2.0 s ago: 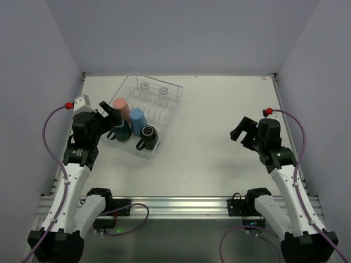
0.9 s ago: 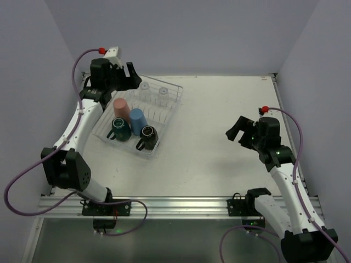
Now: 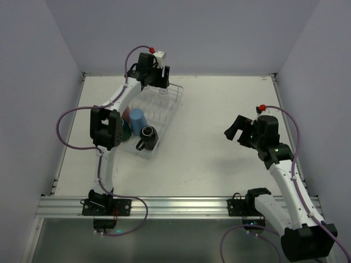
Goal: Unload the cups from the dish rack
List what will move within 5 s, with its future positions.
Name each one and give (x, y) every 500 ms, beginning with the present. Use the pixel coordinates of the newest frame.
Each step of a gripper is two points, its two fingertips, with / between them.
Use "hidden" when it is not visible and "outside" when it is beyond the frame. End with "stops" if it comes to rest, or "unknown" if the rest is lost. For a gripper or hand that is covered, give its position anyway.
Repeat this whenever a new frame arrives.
clear glass: (163, 96) (163, 96) (163, 96) (163, 96) (163, 96) (163, 96) (162, 96) (160, 80) (166, 94) (171, 108) (174, 113)
robot's left gripper: (158, 81)/(170, 84) (160, 89)/(172, 92) (159, 91)/(171, 94) (159, 94)/(169, 96) (158, 92)/(170, 96) (159, 92)/(170, 95) (160, 94)/(169, 96) (156, 76)/(166, 78) (166, 87)/(174, 91) (173, 104)/(176, 113) (177, 110)/(179, 120)
robot's right gripper: (226, 132)/(242, 138) (225, 132)/(241, 138) (225, 131)/(241, 137) (224, 131)/(240, 138) (223, 132)/(239, 138) (223, 132)/(239, 138) (223, 132)/(239, 139) (220, 132)/(235, 138) (206, 117)/(213, 125) (199, 111)/(197, 122) (188, 109)/(185, 120)

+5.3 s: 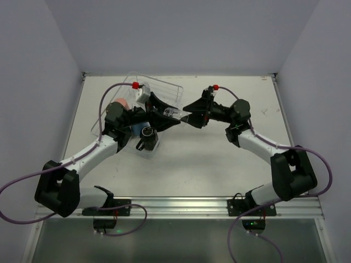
clear glass: (176, 115) (182, 116) (202, 119) (238, 126) (243, 135) stops
clear glass: (145, 91) (145, 91) (145, 91) (145, 91) (145, 91) (145, 91) (145, 91) (145, 91) (145, 91) (145, 91) (142, 78)
robot's left gripper: (179, 111)/(181, 121) (180, 110)/(183, 125) (152, 86)/(169, 93) (136, 91)/(156, 90) (124, 82)/(143, 79) (122, 81)/(141, 78) (124, 77)/(142, 73) (133, 77)/(150, 77) (137, 84)/(152, 84) (140, 88)/(151, 88) (141, 84)/(150, 84)
robot's right gripper: (183, 109)/(180, 118) (178, 113)/(178, 114) (198, 110)/(198, 110) (237, 125)/(238, 125) (238, 134)/(239, 134) (236, 135)/(238, 136) (230, 131)/(243, 134) (225, 121)/(240, 125) (224, 122)/(239, 126) stops

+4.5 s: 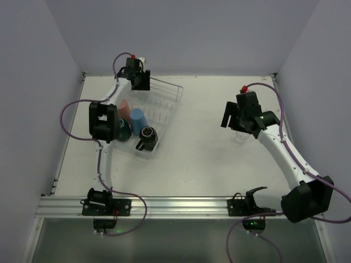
clear glass: (145, 91) (142, 77) (140, 66) (152, 83) (163, 100) (173, 115) (180, 120) (204, 122) (234, 125) (243, 130) (243, 132)
robot's left gripper: (140, 88)/(150, 88) (140, 83)/(150, 83) (136, 58)/(146, 58) (159, 101)/(163, 104) (171, 108)/(172, 114) (176, 111)/(177, 117) (176, 110)/(179, 120) (147, 98)/(162, 99) (147, 108)/(162, 107) stops
robot's right gripper: (224, 124)/(238, 128) (223, 125)/(237, 128) (207, 122)/(219, 127) (191, 116)/(193, 123) (184, 112)/(181, 120) (177, 110)/(174, 117) (176, 114)/(175, 114) (198, 116)/(198, 116) (237, 123)/(237, 123) (242, 128)/(242, 128) (240, 128)/(240, 128)

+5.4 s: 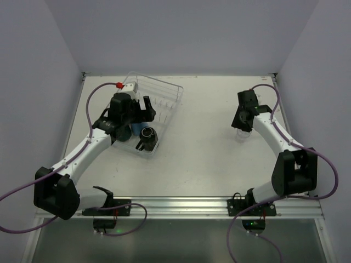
blue plastic cup: (139, 122) (139, 122) (139, 122) (139, 122) (139, 109) (148, 104) (160, 110) (163, 111) (173, 113) (197, 114) (224, 129)
robot's left gripper: (137, 114)/(155, 112) (130, 120)/(149, 119) (130, 116)/(149, 117) (131, 119)/(148, 120) (131, 106)/(145, 107) (135, 94)/(149, 96) (150, 108)/(160, 110) (154, 112)/(163, 115) (144, 105)/(159, 108) (117, 100)/(138, 97) (109, 103)/(128, 98)
robot's right gripper: (236, 127)/(242, 129) (233, 122)/(247, 127) (227, 121)/(243, 126) (226, 123)/(241, 128) (218, 125)/(234, 129) (189, 116)/(199, 122) (180, 103)/(181, 112) (173, 106)/(171, 112) (176, 111)/(176, 111) (196, 98)/(196, 98) (218, 125)/(218, 125)

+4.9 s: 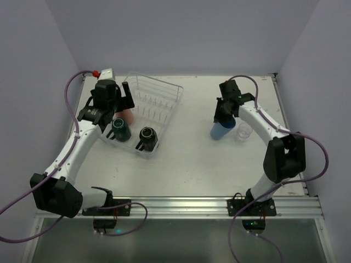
pink plastic cup: (123, 111) (123, 111) (123, 111) (123, 111) (124, 109) (131, 96) (152, 106) (164, 112) (172, 112) (199, 109) (230, 120)
robot's left gripper: (111, 104)/(131, 100) (108, 105)/(127, 100) (111, 106)/(129, 102) (112, 111)/(130, 107) (116, 107)/(128, 105) (121, 84)/(133, 82) (147, 103)/(152, 105) (155, 106)/(157, 109) (162, 109)/(164, 114) (125, 93)/(143, 93) (119, 113)/(138, 111)
robot's right gripper: (216, 121)/(216, 121) (218, 127)/(218, 127) (209, 127)/(223, 128) (212, 121)/(228, 122) (212, 124)/(228, 125) (201, 122)/(216, 125) (188, 117)/(193, 121) (181, 113)/(181, 117) (174, 110)/(174, 110) (200, 107)/(200, 107) (222, 118)/(223, 119)

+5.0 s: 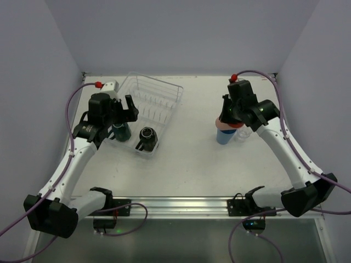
robot's left gripper: (119, 113)/(138, 111) (124, 115)/(142, 115) (130, 125)/(147, 127) (135, 126)/(150, 132) (138, 131)/(152, 138) (141, 136)/(155, 143) (143, 134)/(156, 141) (141, 132)/(157, 139) (143, 130)/(158, 137) stops
robot's right gripper: (221, 118)/(222, 118) (223, 120)/(224, 120) (221, 120)/(226, 121) (216, 120)/(227, 120) (213, 121)/(224, 121) (212, 123)/(222, 123) (211, 125)/(221, 125) stops

